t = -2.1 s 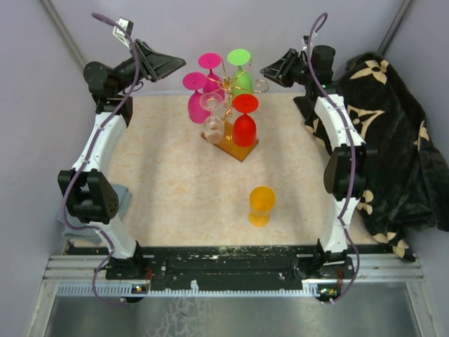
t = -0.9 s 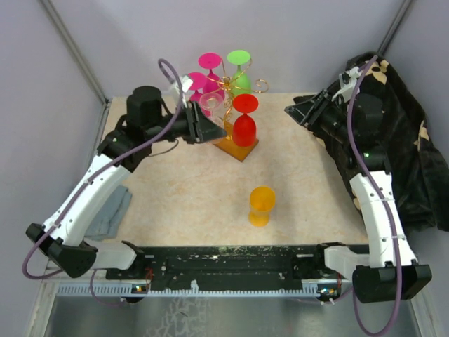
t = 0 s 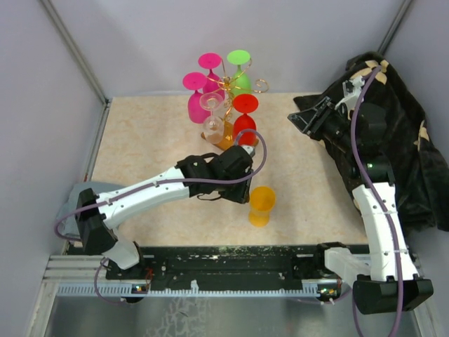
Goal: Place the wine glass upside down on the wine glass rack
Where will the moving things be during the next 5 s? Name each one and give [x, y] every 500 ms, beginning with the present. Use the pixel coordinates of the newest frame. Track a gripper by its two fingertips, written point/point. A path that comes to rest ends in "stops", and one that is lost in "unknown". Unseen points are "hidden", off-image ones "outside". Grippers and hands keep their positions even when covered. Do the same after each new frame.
orange plastic wine glass: [262, 205] [262, 205] [264, 205] [259, 197] [249, 183] [231, 141] [220, 111] [211, 87] [203, 74] stops
robot's left gripper: [241, 198]/[249, 200] [247, 193]/[255, 196] [252, 196]/[255, 197] [252, 196]/[252, 196] [235, 178]/[235, 178] [208, 139]/[208, 139] [211, 94]/[211, 94] [188, 78]/[188, 78] [189, 75]/[189, 75] [191, 74]/[191, 74] [196, 75]/[196, 75]
robot's right gripper: [291, 115]/[296, 117] [291, 116]/[295, 118] [291, 116]/[295, 118] [291, 116]/[296, 118] [295, 116]/[300, 118] [297, 114]/[302, 116] [298, 106]/[303, 108] [282, 90]/[285, 92] [275, 69]/[273, 70] [265, 72]/[259, 72] [258, 69]/[252, 70]

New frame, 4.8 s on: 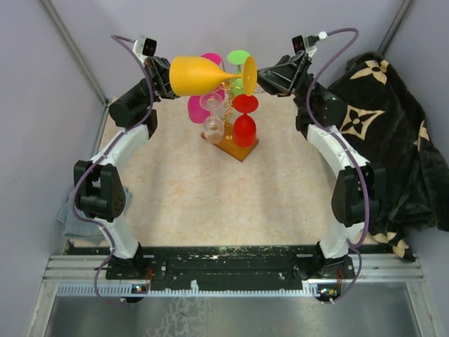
orange plastic wine glass: [204, 76] [203, 75] [203, 75] [202, 74] [201, 73] [202, 72] [213, 67] [249, 54] [276, 47] [275, 69] [262, 83]
robot's left gripper: [195, 75]/[195, 75] [196, 75]/[196, 75] [197, 76]/[197, 76] [193, 74]/[193, 74] [193, 75]/[193, 75] [195, 75]/[195, 75] [189, 75]/[185, 73] [180, 77]/[177, 75] [183, 80]/[180, 78] [185, 82]/[183, 80] [185, 83]/[183, 81]
robot's right gripper: [257, 71]/[251, 72] [257, 69]/[250, 71] [253, 71]/[246, 73] [254, 69]/[247, 71] [251, 70]/[244, 71] [244, 74]/[243, 74] [248, 69]/[248, 69] [273, 50]/[273, 50] [286, 48]/[286, 48] [282, 62]/[282, 62] [266, 74]/[266, 74]

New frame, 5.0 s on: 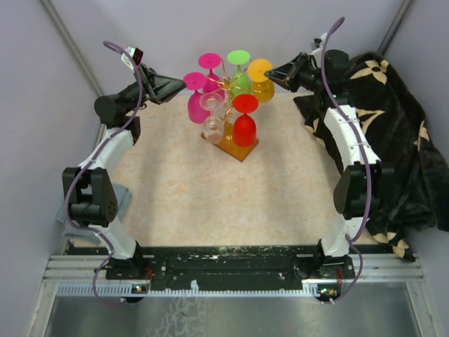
orange plastic wine glass: [262, 83] [255, 88] [256, 97] [262, 97] [263, 99] [263, 102] [261, 106] stops
robot's left gripper: [185, 83]/[183, 81] [186, 85]/[183, 83] [185, 86]/[183, 84] [185, 86]/[183, 84] [185, 86]/[183, 84] [186, 86]/[184, 85] [187, 87]/[185, 85] [188, 85]/[186, 83] [186, 86]/[185, 80] [179, 86]/[179, 79] [172, 86]/[176, 81]
robot's right gripper: [265, 74]/[265, 74] [258, 80]/[258, 80] [261, 87]/[261, 87] [268, 86]/[268, 86] [269, 84]/[269, 84] [268, 80]/[269, 82] [278, 82]/[279, 86] [282, 80]/[285, 89] [286, 73]/[292, 84] stops

